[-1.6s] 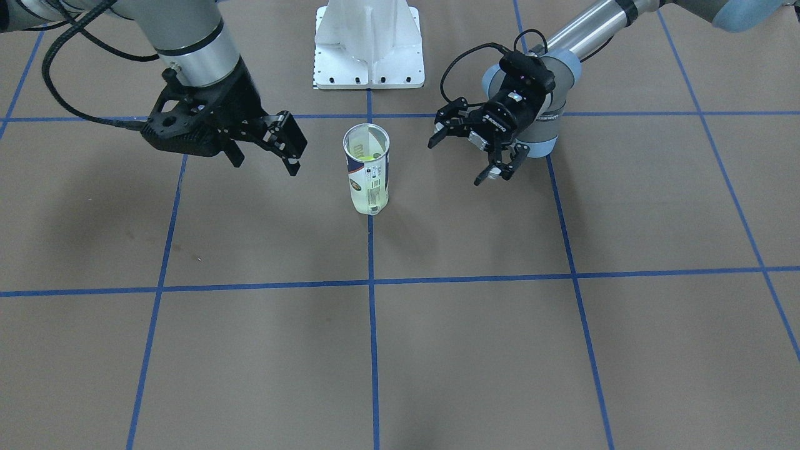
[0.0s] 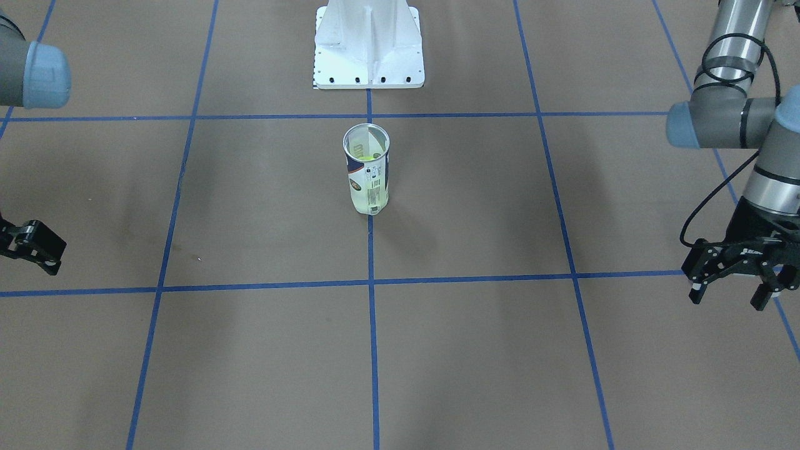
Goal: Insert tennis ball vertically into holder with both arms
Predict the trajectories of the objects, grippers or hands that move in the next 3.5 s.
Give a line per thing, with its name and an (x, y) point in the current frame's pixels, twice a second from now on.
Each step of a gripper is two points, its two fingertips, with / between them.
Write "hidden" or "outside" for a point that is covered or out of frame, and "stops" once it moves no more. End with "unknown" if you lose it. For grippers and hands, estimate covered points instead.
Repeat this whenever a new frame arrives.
robot's left gripper: (753, 309)/(695, 302) (762, 238)/(713, 234) (788, 205)/(741, 205) outside/(778, 184) outside/(769, 177) outside/(765, 176) outside/(764, 173) outside/(765, 168)
robot's right gripper: (58, 267)/outside outside outside outside outside outside outside outside

